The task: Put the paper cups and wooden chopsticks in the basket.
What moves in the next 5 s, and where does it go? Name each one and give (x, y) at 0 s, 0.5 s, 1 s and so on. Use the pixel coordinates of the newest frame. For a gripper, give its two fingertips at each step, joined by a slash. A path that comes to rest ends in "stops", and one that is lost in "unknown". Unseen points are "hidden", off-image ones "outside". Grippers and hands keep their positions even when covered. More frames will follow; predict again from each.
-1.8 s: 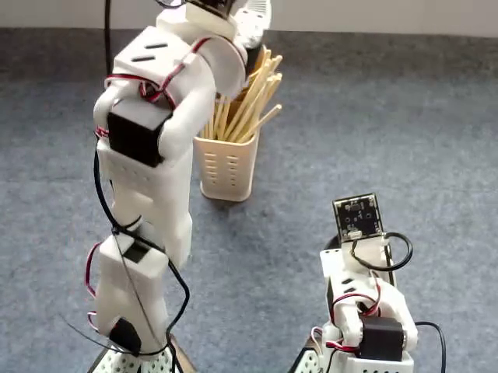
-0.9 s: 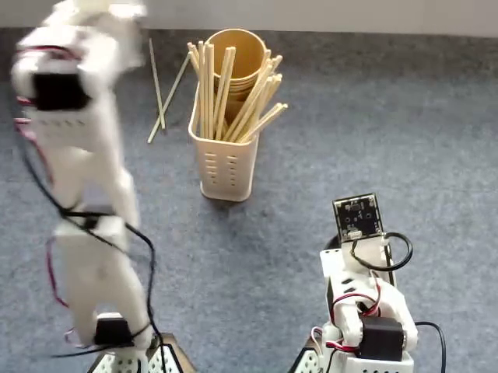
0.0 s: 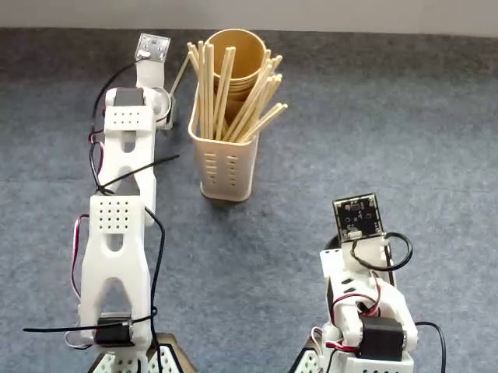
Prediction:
wooden chopstick: (159, 85) (141, 64) (121, 45) (148, 153) (154, 177) (153, 176) (154, 176) (148, 156) (137, 123) (128, 97) hidden
wooden chopstick: (170, 97) (145, 76) (121, 56) (146, 162) (158, 198) (160, 203) (160, 203) (149, 184) (132, 152) (133, 123) (204, 107)
left gripper: (153, 120)/(170, 121) (138, 92)/(149, 93) (119, 67)/(125, 68) (139, 163)/(145, 165) (143, 204)/(157, 213) (146, 194)/(165, 206) (155, 175)/(173, 187) (151, 151)/(166, 161) (137, 120)/(147, 126) (143, 84)/(149, 86) (229, 32)/(235, 32)

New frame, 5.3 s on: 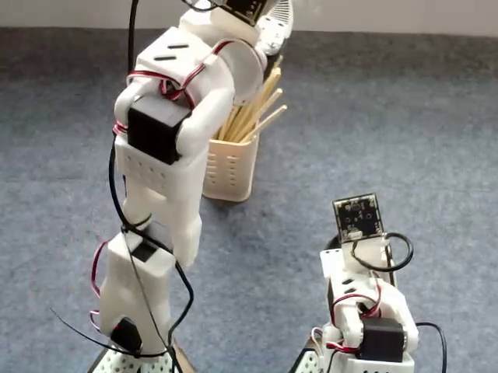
wooden chopstick: (247, 97) (247, 106) (247, 115) (247, 118) (247, 118) (247, 118) (246, 117) (245, 116) (244, 116) (247, 119) (257, 125)
cream plastic basket: (226, 136) (226, 136) (226, 136) (226, 136) (226, 136) (226, 136) (225, 135) (224, 135) (224, 135) (226, 136) (234, 141)
stack of brown paper cups: hidden hidden (235, 73) (235, 73) (235, 73) (235, 73) (235, 72) (235, 71) (235, 71) (237, 73) (248, 78)
bundle of wooden chopsticks: (231, 107) (231, 107) (231, 107) (231, 107) (231, 107) (231, 107) (231, 106) (230, 105) (230, 105) (232, 108) (242, 113)
left gripper: (280, 0)/(286, 0) (265, 12)/(278, 14) (250, 25)/(270, 27) (188, 44)/(209, 45) (93, 68)/(113, 66) (153, 99)/(171, 102) (171, 110)/(187, 113) (179, 114)/(194, 118) (184, 119)/(198, 121) (186, 120)/(199, 123) (195, 121)/(207, 124)

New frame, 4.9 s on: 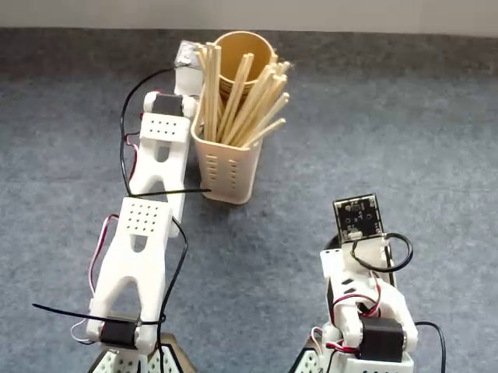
wooden chopstick: hidden hidden hidden (230, 80) (204, 93) hidden (167, 4) (180, 13) (211, 30) (251, 44) (279, 70)
wooden chopstick: (252, 122) (278, 139) (272, 138) stops
cream plastic basket: (230, 138) (254, 152) stops
stack of brown paper cups: (242, 75) (273, 89) stops
bundle of wooden chopsticks: (237, 110) (265, 124) (260, 122) stops
left gripper: (190, 120)/(202, 122) (216, 126)/(227, 130) (205, 111)/(220, 115) (211, 111)/(220, 113) (193, 111)/(199, 113) (192, 63)/(200, 65) (176, 18)/(186, 22) (173, 26)/(182, 29) (202, 55)/(210, 57) (240, 72)/(248, 75) (265, 81)/(274, 84)

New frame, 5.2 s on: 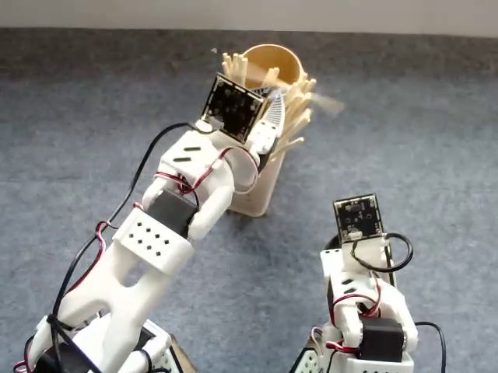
wooden chopstick: (286, 84) (330, 154) (330, 155) (329, 155) (330, 155) (343, 86) (393, 45) (377, 47) (305, 44) (261, 51) (259, 71)
left gripper: (269, 87)/(280, 90) (254, 89)/(265, 92) (193, 125)/(203, 127) (133, 161)/(141, 162) (109, 176)/(117, 176) (113, 177)/(121, 177) (117, 180)/(125, 180) (121, 180)/(129, 180) (128, 179)/(135, 179) stops
right gripper: (339, 236)/(346, 235) (345, 236)/(352, 235) (328, 209)/(344, 208) (310, 182)/(335, 182) (313, 170)/(332, 171) (336, 96)/(347, 97) (383, 47)/(397, 49) (365, 54)/(381, 56) (294, 65)/(309, 66) (253, 75)/(268, 75) (256, 82)/(276, 79)

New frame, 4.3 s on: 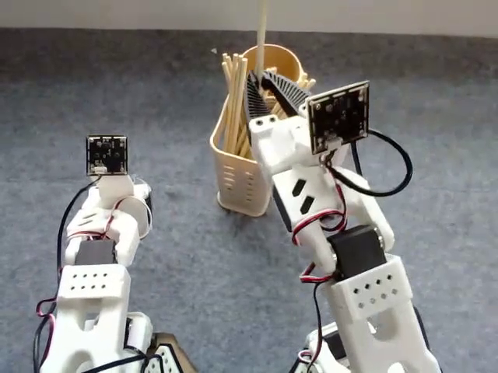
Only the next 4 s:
wooden chopstick: (261, 43) (259, 63) (258, 84) (251, 106) stops
left gripper: (132, 178)/(139, 179) (131, 179)/(139, 179) (131, 179)/(139, 180) (124, 164)/(132, 165) (77, 186)/(90, 183) (142, 235)/(149, 237) (148, 257)/(155, 260) (148, 262)/(155, 264) (149, 265)/(156, 267)
right gripper: (251, 72)/(265, 73) (255, 79)/(273, 77) (258, 86)/(280, 81) (282, 102)/(307, 92) (323, 222)/(332, 221) (313, 233)/(320, 231) (316, 237)/(323, 236) stops

